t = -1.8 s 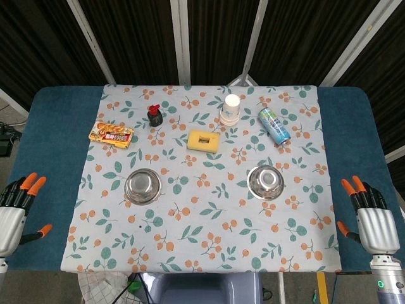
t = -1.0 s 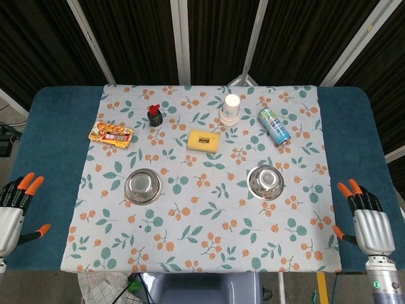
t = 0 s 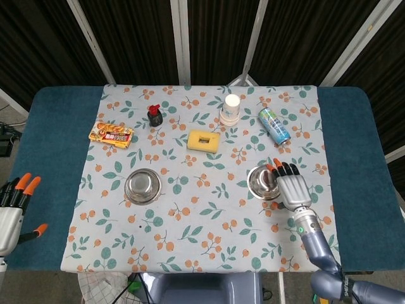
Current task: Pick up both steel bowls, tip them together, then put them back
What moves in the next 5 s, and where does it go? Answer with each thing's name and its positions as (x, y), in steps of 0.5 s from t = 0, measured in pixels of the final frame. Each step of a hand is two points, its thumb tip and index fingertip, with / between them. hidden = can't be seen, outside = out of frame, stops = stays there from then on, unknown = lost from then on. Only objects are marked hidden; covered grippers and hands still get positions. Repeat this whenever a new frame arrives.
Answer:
steel bowl: (265, 182) (265, 182) (265, 181) (265, 181) (267, 180) (275, 174) (285, 168) (293, 166) (295, 165) (297, 164) (298, 164)
left robot hand: (46, 225)/(39, 177) (46, 224)/(39, 177) (46, 224)/(39, 177) (49, 225)/(44, 178) (68, 220)/(69, 174) (106, 206)/(115, 164) (135, 201)/(146, 163) (142, 203)/(154, 168) (142, 203)/(154, 170) (143, 203)/(153, 173) (143, 203)/(151, 174)
right robot hand: (272, 204)/(267, 165) (267, 199)/(263, 163) (264, 196)/(260, 163) (263, 197)/(258, 165) (265, 196)/(260, 163) (274, 192)/(269, 157) (284, 187)/(281, 150) (291, 184)/(288, 148) (292, 183)/(290, 147) (294, 182)/(293, 146) (295, 182)/(295, 146)

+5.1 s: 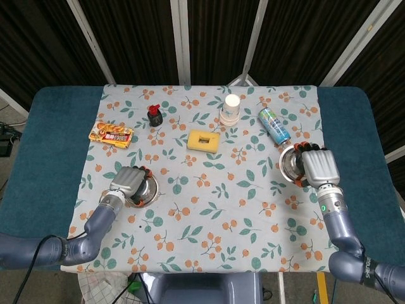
steel bowl: (140, 189) (147, 183) (150, 165) (157, 153) (169, 153) (181, 158) (188, 158) (189, 159) (188, 160) stops
steel bowl: (299, 164) (301, 158) (296, 150) (270, 148) (240, 150) (226, 153) (214, 154) (206, 154) (202, 156) (202, 157) (208, 154)
left robot hand: (142, 203)/(151, 174) (149, 197)/(157, 166) (153, 181)/(157, 146) (161, 171)/(159, 134) (174, 171)/(169, 134) (186, 178)/(182, 141) (191, 177)/(189, 140) (194, 179)/(189, 141) (193, 181)/(189, 144) (194, 180)/(189, 143) (190, 183)/(185, 146)
right robot hand: (296, 182)/(295, 146) (297, 176)/(298, 139) (290, 169)/(295, 132) (264, 165)/(270, 130) (236, 164)/(241, 130) (222, 166)/(227, 134) (210, 168)/(215, 134) (203, 168)/(206, 134) (197, 169)/(202, 137) (197, 172)/(200, 139) (204, 167)/(208, 136)

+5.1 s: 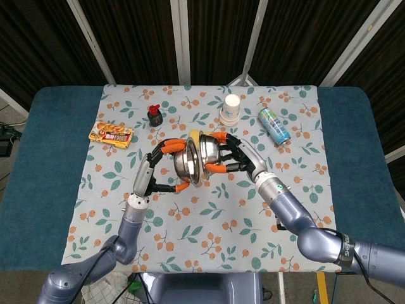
steel bowl: (187, 163) (187, 163) (190, 165) (187, 163) (168, 153) (143, 171) (143, 172) (151, 174) (158, 177) stops
steel bowl: (209, 153) (206, 157) (204, 161) (221, 151) (249, 149) (259, 160) (262, 168) (261, 174) (259, 177) stops
left robot hand: (189, 184)/(184, 146) (189, 184)/(185, 148) (192, 185)/(190, 150) (189, 184)/(187, 149) (171, 172)/(173, 139) (148, 185)/(150, 156) (148, 185)/(149, 156) (157, 184)/(160, 152) (162, 184)/(168, 147) (130, 182)/(135, 142) (77, 202)/(81, 160)
right robot hand: (206, 166)/(209, 135) (203, 171)/(206, 139) (202, 176)/(204, 145) (218, 164)/(221, 130) (246, 167)/(246, 129) (261, 178)/(253, 143) (266, 185)/(254, 153) (264, 189)/(251, 156) (264, 186)/(252, 148) (287, 168)/(283, 123) (320, 184)/(316, 142)

